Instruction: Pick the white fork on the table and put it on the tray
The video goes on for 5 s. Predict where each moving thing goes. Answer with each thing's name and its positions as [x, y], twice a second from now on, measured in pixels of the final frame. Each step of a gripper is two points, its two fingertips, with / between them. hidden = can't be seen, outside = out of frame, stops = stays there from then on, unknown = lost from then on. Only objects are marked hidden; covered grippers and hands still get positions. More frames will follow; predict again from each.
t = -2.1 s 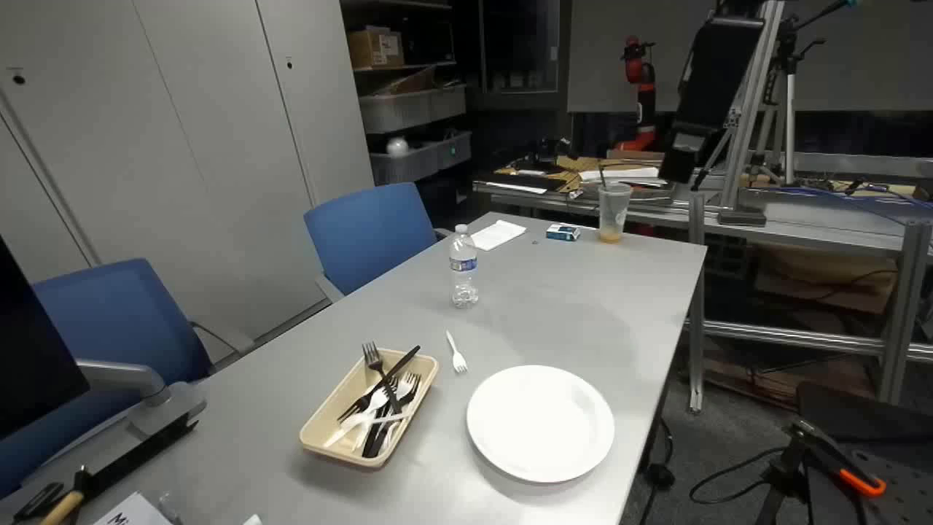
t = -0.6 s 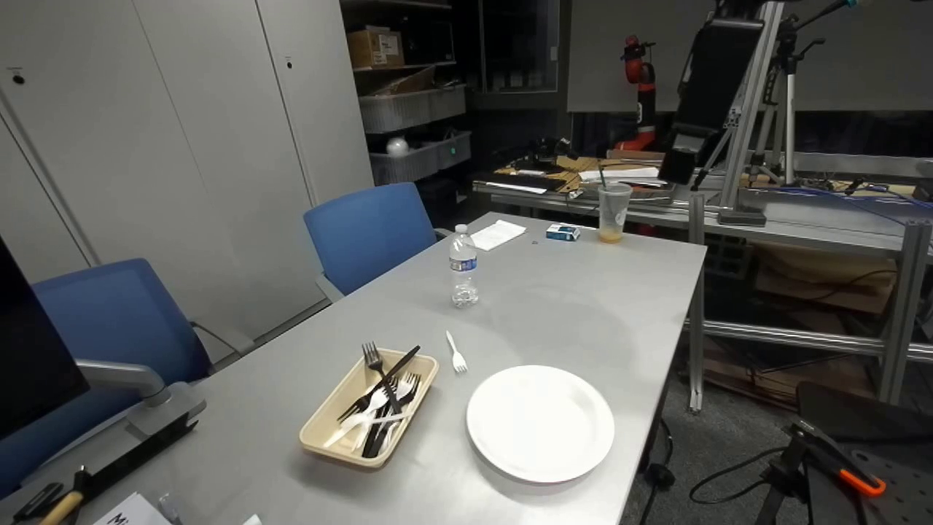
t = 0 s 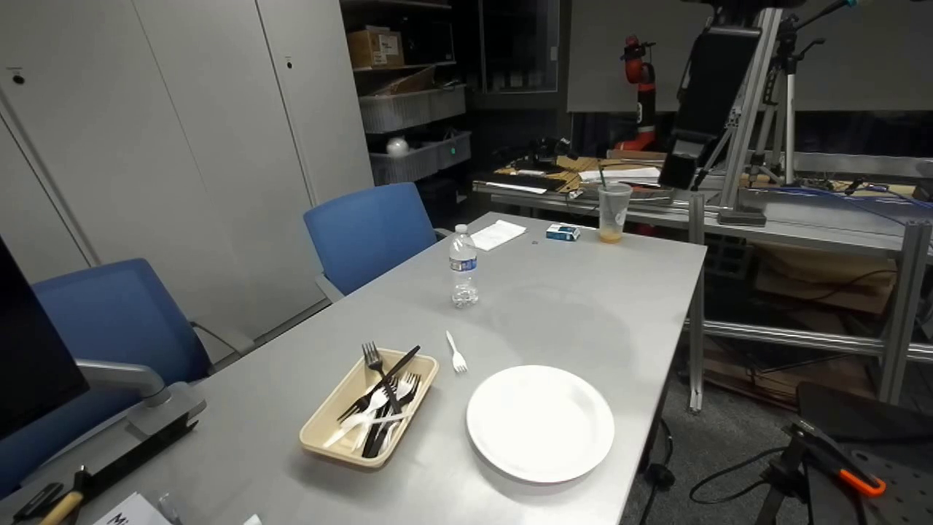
gripper: [680, 150]/[674, 184] [625, 181]/[588, 231] [548, 205]/[478, 264] [545, 203]/[475, 256] [512, 215]/[451, 242] [497, 221]/[438, 242] [506, 246]/[447, 262] [505, 284]/[452, 294] [491, 314]/[441, 320] [489, 328]/[442, 332] [500, 349]/[456, 353]

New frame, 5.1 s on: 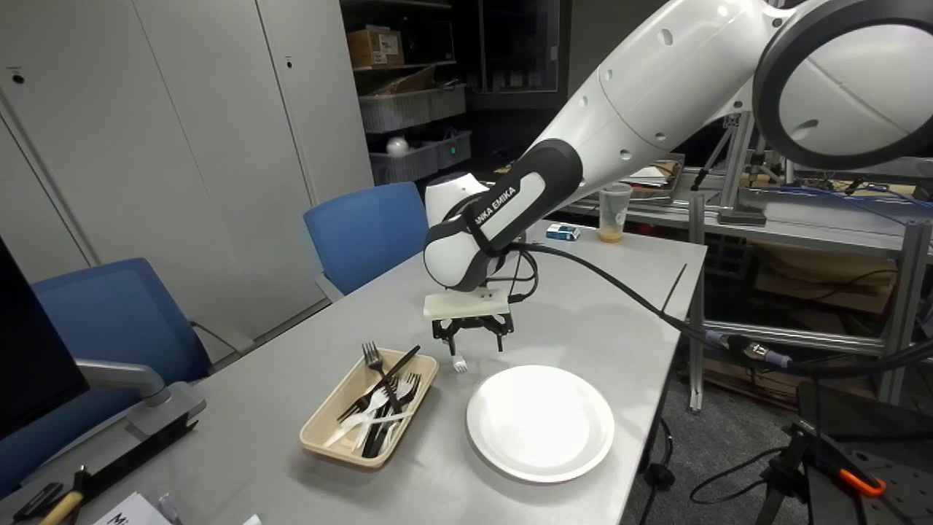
white plastic fork: [456, 353] [456, 353] [456, 353] [455, 353] [452, 353] [452, 353] [452, 353] [450, 347] [447, 339] [443, 330] [415, 299]
gripper: [499, 349]/[456, 353] [481, 337]/[439, 338] [474, 346]/[439, 348] [459, 347]/[447, 348] [452, 341]/[451, 341] [465, 345]/[446, 346] [473, 347]/[436, 349] [463, 350]/[440, 352] [451, 350]/[448, 350] [451, 330]/[448, 330] [419, 294]/[416, 294]

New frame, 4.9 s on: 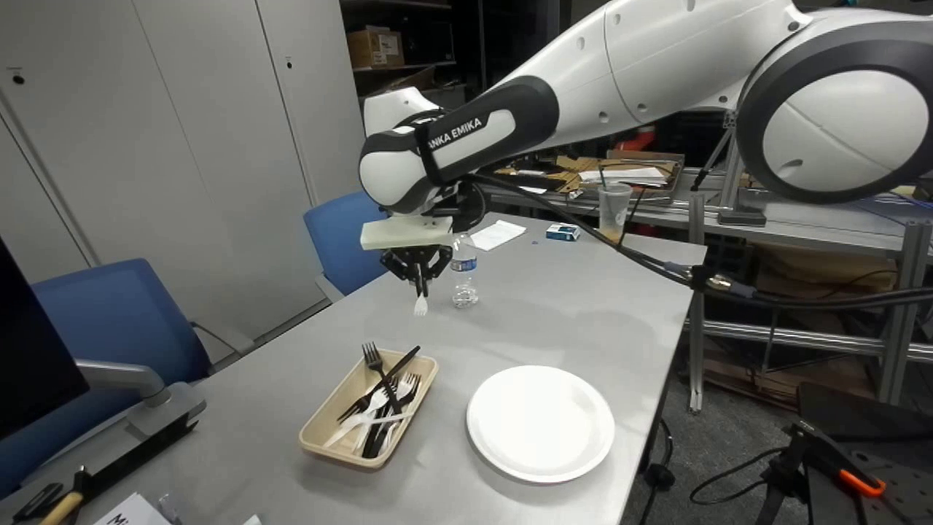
white plastic fork: [421, 295] [376, 329] [368, 371] [363, 414] [362, 423] stops
gripper: [426, 295]/[423, 295] [380, 324]/[377, 325] [370, 363]/[367, 364] [383, 369]/[359, 374] [400, 343]/[346, 355] [434, 318]/[379, 331] [494, 308]/[441, 327] [514, 286]/[460, 302] [532, 282]/[475, 294] [548, 287]/[491, 299] [561, 290]/[504, 301]

